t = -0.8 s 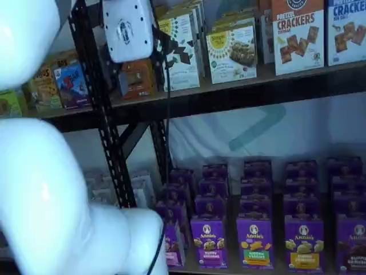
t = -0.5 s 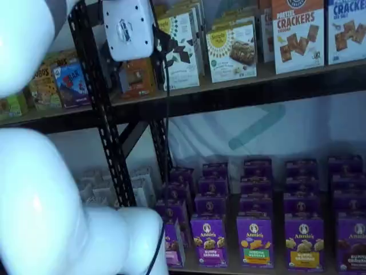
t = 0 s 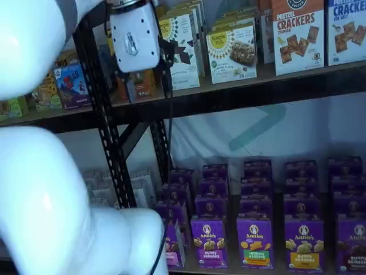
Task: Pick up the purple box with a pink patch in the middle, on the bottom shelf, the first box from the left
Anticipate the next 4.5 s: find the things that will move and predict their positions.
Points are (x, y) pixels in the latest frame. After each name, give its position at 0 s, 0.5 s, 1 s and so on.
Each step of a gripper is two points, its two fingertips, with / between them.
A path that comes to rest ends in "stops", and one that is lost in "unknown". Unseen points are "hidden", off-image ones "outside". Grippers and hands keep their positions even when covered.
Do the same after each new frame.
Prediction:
gripper: (134, 97)/(165, 92) (142, 114)/(172, 110) (147, 137)/(175, 135) (153, 163)/(181, 162) (156, 186)/(182, 187) (157, 199)/(182, 201) (157, 207)/(181, 208) (156, 214)/(179, 214) (157, 217)/(179, 217) (160, 216)/(182, 218)

